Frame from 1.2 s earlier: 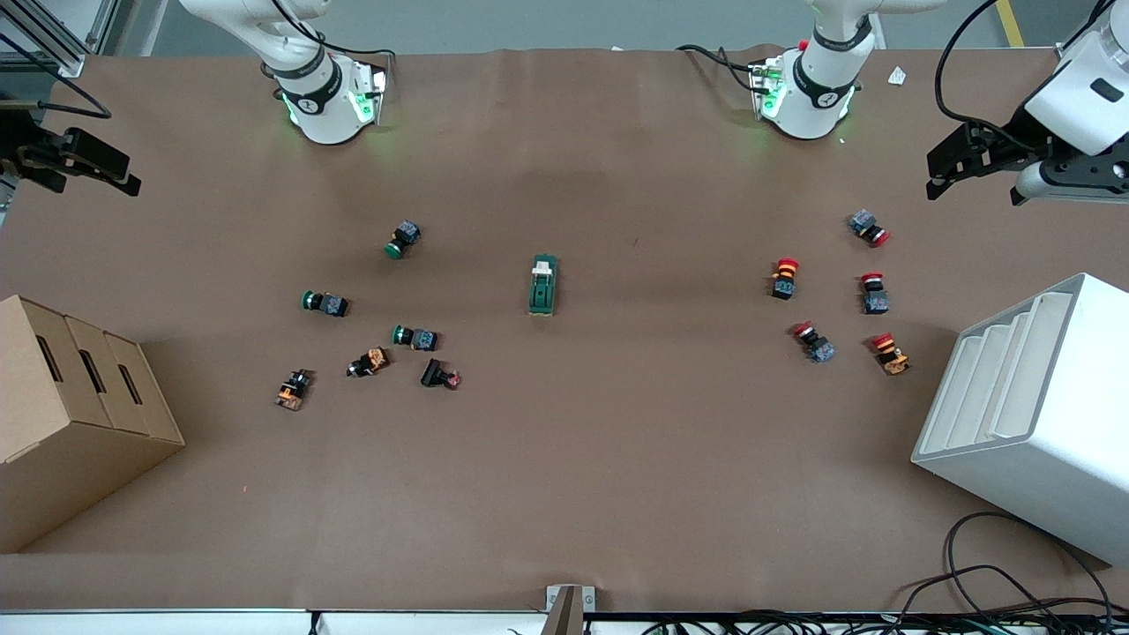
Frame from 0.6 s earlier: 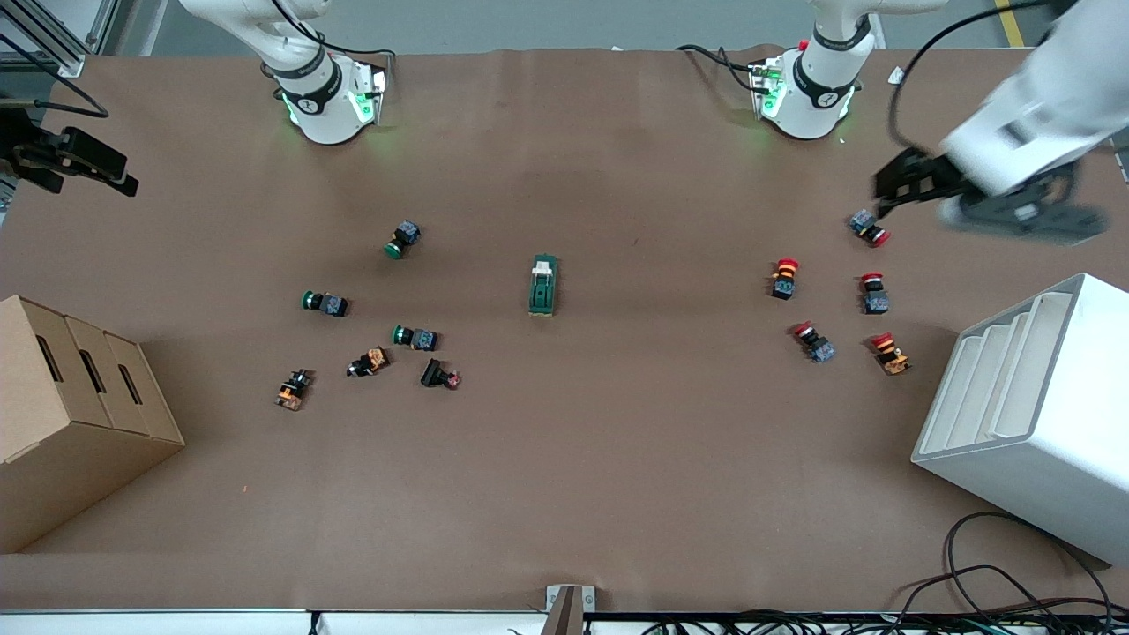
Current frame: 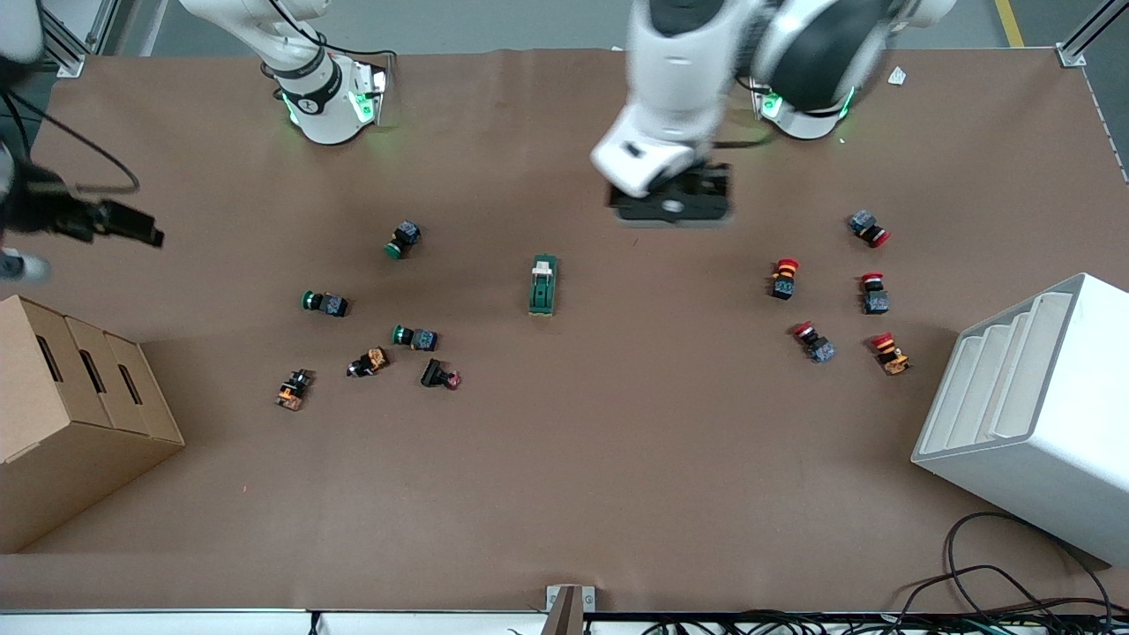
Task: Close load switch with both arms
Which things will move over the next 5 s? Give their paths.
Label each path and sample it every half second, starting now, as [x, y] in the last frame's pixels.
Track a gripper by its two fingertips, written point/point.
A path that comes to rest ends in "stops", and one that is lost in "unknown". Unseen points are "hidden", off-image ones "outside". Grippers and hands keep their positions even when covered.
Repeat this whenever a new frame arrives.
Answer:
robot's left gripper: [631, 217]/[694, 217] [544, 234]/[596, 220] [519, 248]/[565, 237] [517, 262]/[561, 259] [519, 263]/[561, 263] stops
robot's right gripper: [97, 238]/[161, 242] [183, 293]/[239, 305] [323, 304]/[368, 330] [410, 301]/[449, 332] [486, 281]/[522, 309] [518, 260]/[552, 288] [536, 255]/[569, 283] [542, 263]/[573, 292] [543, 279]/[573, 310] [545, 298]/[575, 330] [525, 319]/[554, 351]

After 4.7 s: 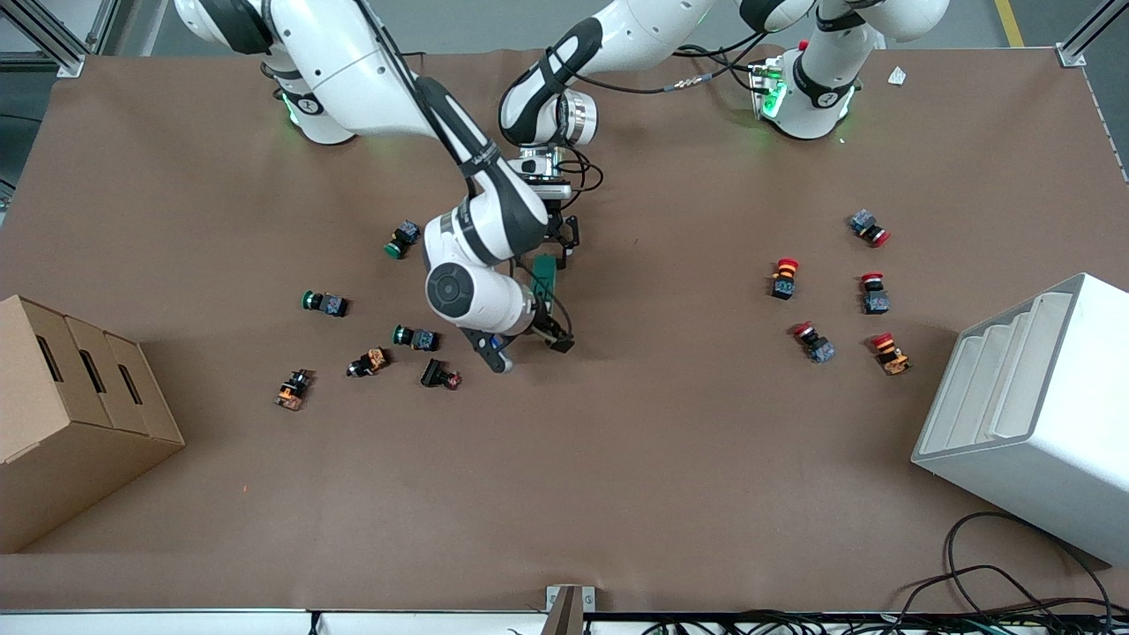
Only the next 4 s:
robot's left gripper: [520, 267]/[562, 268] [520, 268]/[562, 268] [509, 269]/[553, 267] [507, 269]/[558, 265] [571, 295]/[629, 288] [747, 343]/[817, 340] [890, 279]/[968, 283] [934, 199]/[1013, 200] [936, 193]/[1014, 194]
robot's right gripper: [542, 304]/[571, 336] [491, 332]/[525, 362] [330, 367]/[377, 378] [183, 353]/[237, 356] [129, 313]/[191, 316] [107, 298]/[172, 301] [78, 283]/[147, 288] [72, 276]/[143, 281] [78, 266]/[144, 272]

